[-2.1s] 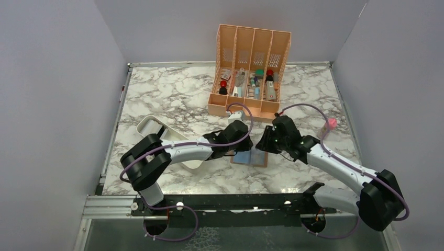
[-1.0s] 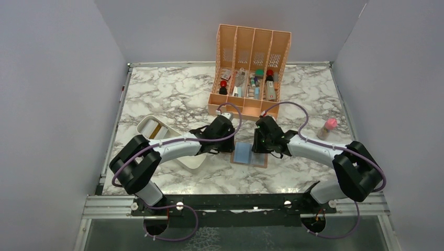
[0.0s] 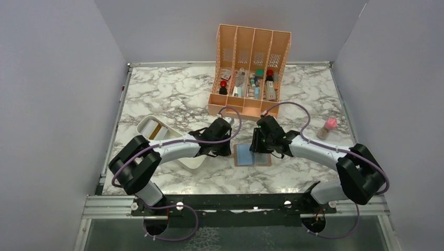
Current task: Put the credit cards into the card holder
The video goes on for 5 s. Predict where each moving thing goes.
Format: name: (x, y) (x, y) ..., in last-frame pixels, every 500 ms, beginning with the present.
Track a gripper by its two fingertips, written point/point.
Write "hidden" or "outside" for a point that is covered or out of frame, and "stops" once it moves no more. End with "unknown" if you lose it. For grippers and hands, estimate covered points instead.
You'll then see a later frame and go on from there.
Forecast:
robot's right gripper: (250, 149)/(257, 150) (241, 152)/(251, 152) (245, 153)/(251, 152) (244, 151)/(254, 150) (242, 153)/(253, 153) (243, 155)/(252, 154) (247, 154)/(254, 154) (253, 154)/(260, 154) (244, 155)/(256, 154) (241, 160)/(252, 159) (244, 160)/(250, 159)

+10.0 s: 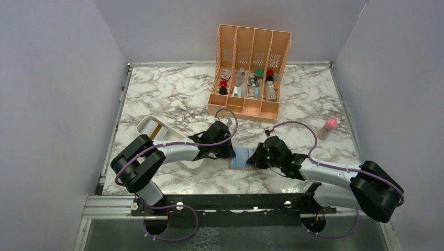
robot's left gripper: (236, 155)/(236, 155) (240, 154)/(240, 154) (248, 156)/(248, 156) (253, 159)/(253, 159) (242, 144)/(242, 144) (194, 117)/(199, 118) (163, 123)/(171, 127) (159, 130)/(167, 135) (157, 127)/(166, 134) (153, 126)/(161, 133) (151, 126)/(159, 132)
robot's right gripper: (247, 162)/(247, 162) (245, 160)/(250, 161) (250, 153)/(257, 154) (253, 155)/(257, 156) (257, 162)/(260, 162) stops

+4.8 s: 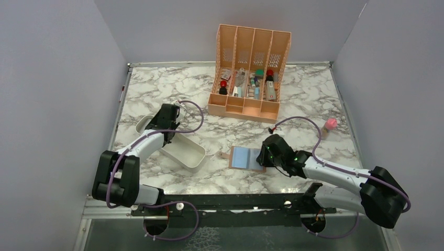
silver credit card: hidden hidden hidden hidden hidden hidden (207, 133) (230, 144) (240, 152) (246, 158) (248, 159)
robot's left gripper: (151, 126)/(159, 132) (151, 126)/(160, 132) (154, 128)/(158, 131) (156, 128)/(157, 129) (162, 126)/(162, 126) (173, 112)/(173, 112) (203, 125)/(203, 125) (233, 139)/(233, 139) (243, 151)/(243, 151) (244, 152)/(244, 152) (248, 154)/(248, 154)

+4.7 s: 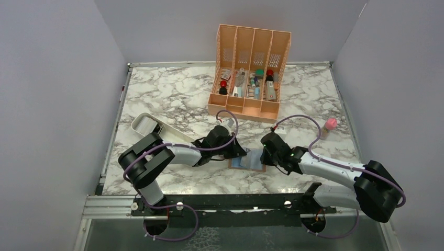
silver credit card: (247, 159) (248, 159) (249, 159) (251, 159) (253, 160) (255, 161) (257, 162) (258, 163) (259, 165) stops
robot's left gripper: (246, 153)/(246, 153) (247, 153)/(247, 153) (246, 152)/(246, 152) (248, 153)/(248, 153) (247, 155)/(250, 154) (247, 155)/(249, 155) (251, 157)/(252, 157) (251, 158)/(254, 157) (253, 159)/(256, 159) (257, 164)/(261, 164) (252, 161)/(258, 161)
robot's right gripper: (261, 158)/(264, 159) (261, 159)/(264, 159) (261, 160)/(263, 160) (260, 160)/(263, 160) (261, 160)/(265, 160) (264, 159)/(267, 159) (263, 159)/(266, 159) (268, 160)/(270, 161) (273, 162)/(275, 163) (269, 162)/(271, 163) (269, 162)/(271, 163)

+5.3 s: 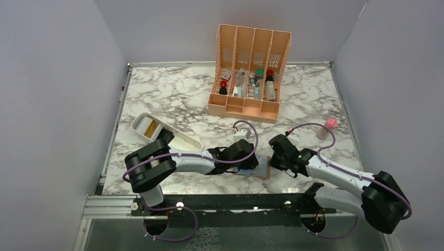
robot's left gripper: (251, 162)/(257, 162) (253, 163)/(259, 164) (255, 164)/(262, 165) (254, 154)/(261, 154) (231, 143)/(237, 143) (221, 150)/(227, 150) (220, 154)/(226, 153) (220, 154)/(226, 154) (225, 158)/(226, 158) (234, 155)/(235, 155) (240, 155)/(240, 155)
robot's right gripper: (269, 162)/(271, 163) (268, 161)/(270, 162) (267, 159)/(268, 159) (267, 154)/(272, 156) (254, 160)/(262, 161) (243, 169)/(251, 168) (238, 168)/(247, 166) (241, 165)/(244, 164) stops

